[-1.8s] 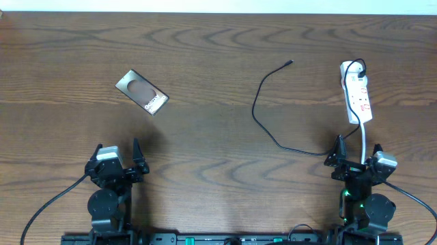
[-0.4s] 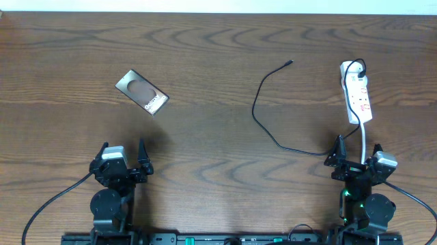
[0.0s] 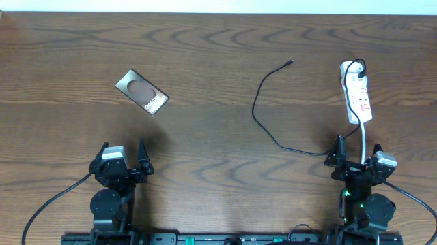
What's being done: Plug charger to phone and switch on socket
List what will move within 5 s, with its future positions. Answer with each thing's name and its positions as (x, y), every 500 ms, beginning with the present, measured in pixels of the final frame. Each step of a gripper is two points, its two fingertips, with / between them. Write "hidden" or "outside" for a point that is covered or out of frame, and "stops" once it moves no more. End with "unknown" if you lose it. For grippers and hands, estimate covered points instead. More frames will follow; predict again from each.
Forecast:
robot's left gripper: (108, 145)/(140, 141) (108, 145)/(140, 141) (109, 145)/(140, 140) (136, 130)/(158, 137) (114, 120)/(136, 127) (131, 77)/(158, 67) (123, 75)/(151, 62) (120, 88)/(148, 74) (109, 118)/(138, 100) (111, 118)/(133, 92) (114, 102)/(135, 73)

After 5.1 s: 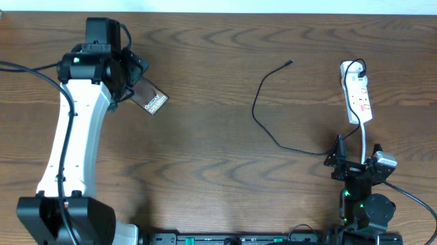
Galaxy smartphone: (142, 92) (142, 92) (142, 92) (142, 92) (142, 92) (142, 92) (142, 92) (142, 92) (142, 94) (145, 97) (154, 104)
robot's left gripper: (114, 98)/(135, 69) (122, 91)/(144, 64) (132, 106)/(152, 85) (132, 103)/(152, 82) (126, 96)/(145, 74) (128, 101)/(146, 80) (128, 103)/(147, 83) (131, 104)/(149, 83) (135, 105)/(150, 87) (138, 107)/(153, 91) (146, 114)/(161, 98)

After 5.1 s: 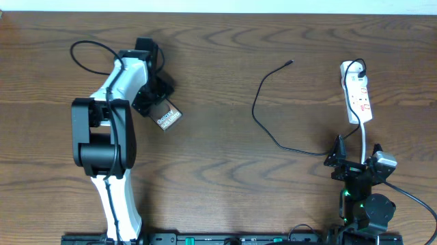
Galaxy smartphone: (156, 105) (180, 112) (207, 122) (218, 127) (222, 128) (212, 122) (209, 117) stops
robot's left gripper: (149, 114)/(165, 99) (171, 117)/(191, 107) (197, 125)/(219, 118) (209, 129)/(230, 122) (217, 132)/(239, 123) (197, 119)/(219, 113) (191, 118)/(220, 113) (195, 120)/(224, 117) stops

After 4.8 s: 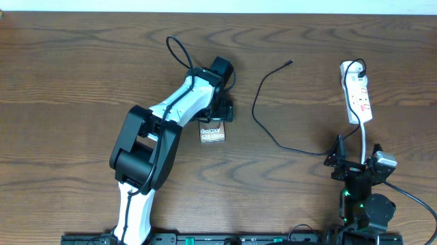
Galaxy smartphone: (211, 117) (210, 117) (210, 116) (212, 115) (221, 115) (231, 116) (244, 110) (258, 102) (265, 93) (270, 86) (271, 85)
robot's left gripper: (196, 119)/(225, 119) (199, 120)/(222, 119) (200, 119)/(222, 119) (201, 119)/(223, 116) (210, 122)/(231, 116) (222, 122)/(241, 115) (239, 115)/(255, 109) (253, 109)/(265, 101) (262, 98)/(272, 86) (267, 90)/(276, 74) (268, 91)/(276, 70)

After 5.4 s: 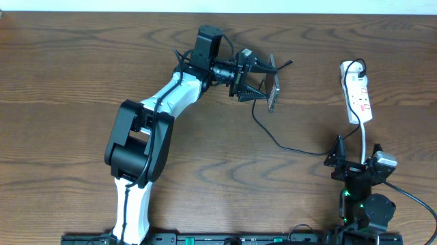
robot's right gripper: (339, 136)/(374, 145) (339, 136)/(374, 145) (339, 136)/(374, 144) (342, 133)/(360, 145) (327, 137)/(349, 146) (317, 134)/(346, 139) (297, 121)/(318, 115) (262, 109)/(290, 106) (260, 96)/(286, 98) (267, 96)/(286, 100) (267, 95)/(280, 98)

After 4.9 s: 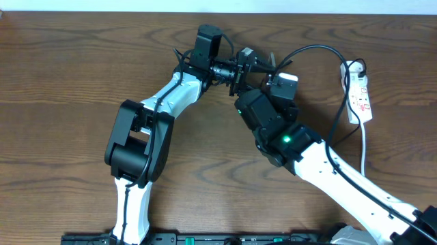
Galaxy smartphone: (272, 82) (273, 83) (274, 84) (298, 97) (328, 114) (324, 115) (283, 109) (255, 107) (247, 101) (243, 104) (239, 108)
robot's left gripper: (269, 91)/(277, 70) (269, 92)/(277, 71) (269, 92)/(277, 71) (268, 97)/(279, 69) (254, 82)/(262, 58) (172, 116)/(203, 100) (84, 173)/(120, 151) (132, 152)/(141, 129) (174, 131)/(181, 106) (185, 128)/(190, 103) (197, 111)/(200, 91)
robot's right gripper: (267, 96)/(283, 100) (271, 93)/(273, 93) (271, 93)/(271, 93) (280, 97)/(280, 97) (325, 128)/(325, 128) (325, 125)/(325, 125) (283, 114)/(283, 114) (255, 111)/(255, 111) (248, 107)/(248, 107) (269, 96)/(269, 96) (248, 117)/(248, 117)

